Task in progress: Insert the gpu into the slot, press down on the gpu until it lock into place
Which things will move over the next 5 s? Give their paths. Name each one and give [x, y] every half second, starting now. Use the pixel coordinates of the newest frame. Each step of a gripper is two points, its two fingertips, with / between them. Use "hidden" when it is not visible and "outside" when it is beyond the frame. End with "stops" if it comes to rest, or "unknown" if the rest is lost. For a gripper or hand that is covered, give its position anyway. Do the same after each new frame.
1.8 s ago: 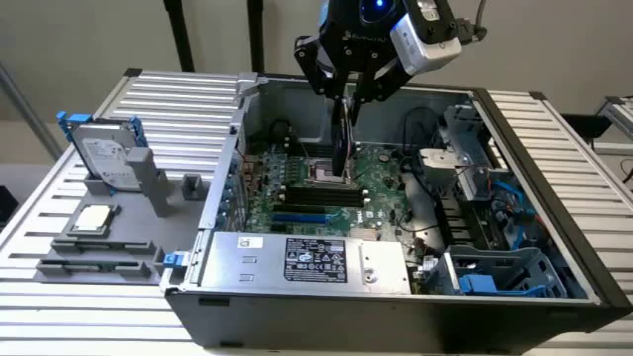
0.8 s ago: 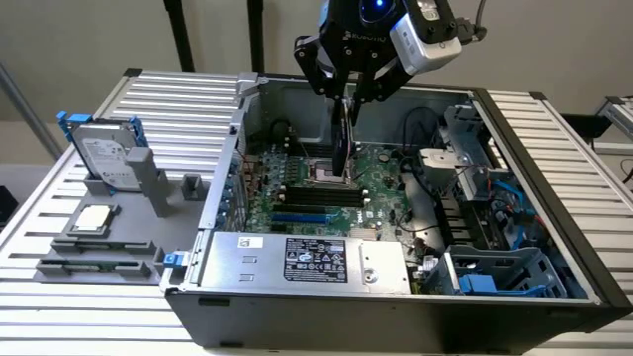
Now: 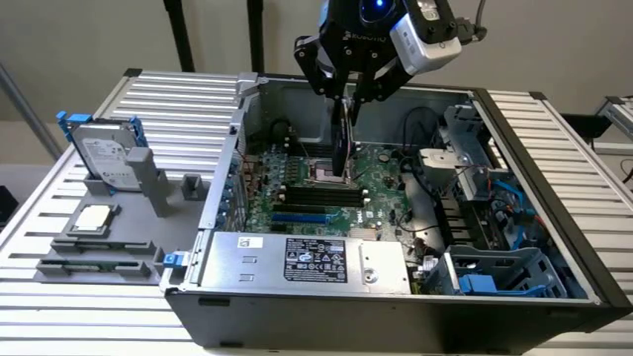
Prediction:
graphics card: [341, 133] [340, 133] [339, 133] [337, 132] [335, 132] [334, 131] [331, 131] [329, 130] stops

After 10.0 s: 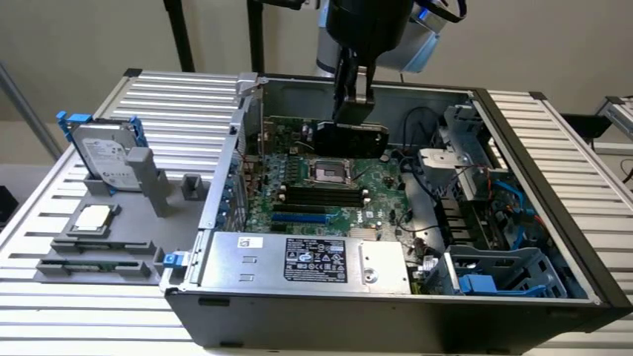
graphics card: [323, 136] [323, 136] [323, 136] [323, 136] [323, 136] [323, 136] [323, 136] [322, 138] [318, 143] [314, 149] [310, 155]
gripper: [338, 125]/[339, 133] [338, 125]/[339, 133] [338, 125]/[339, 133] [338, 125]/[339, 133] [338, 125]/[339, 133] [338, 125]/[339, 133] [338, 125]/[339, 133] [337, 126]/[338, 135] [333, 131]/[334, 140] [328, 136]/[328, 145] [325, 143]/[325, 151]

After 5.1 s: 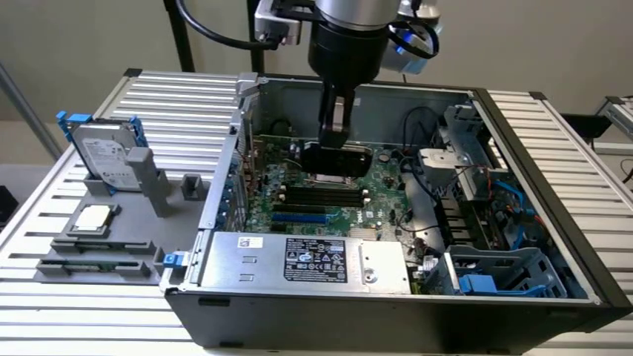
graphics card: [310, 156] [310, 162] [308, 168] [306, 174] [303, 179] [301, 183] [299, 188] [296, 192] stops
gripper: [325, 144]/[325, 152] [324, 151]/[324, 159] [324, 157]/[324, 165] [323, 162]/[323, 171] [321, 168]/[321, 177] [319, 173]/[318, 182] [314, 178]/[314, 186] [312, 182]/[311, 190] stops

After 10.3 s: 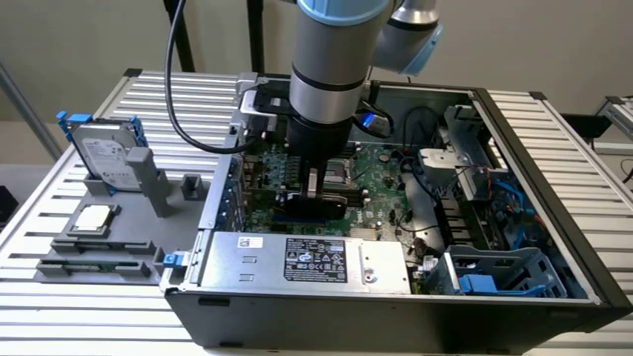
gripper: [307, 193]/[307, 201] [307, 193]/[307, 202] [307, 194]/[307, 202] [307, 195]/[306, 203] [307, 197]/[306, 205] [306, 198]/[306, 206] [307, 193]/[306, 204] [307, 183]/[307, 195] [304, 182]/[304, 188] [298, 185]/[298, 185] [293, 187]/[293, 188]

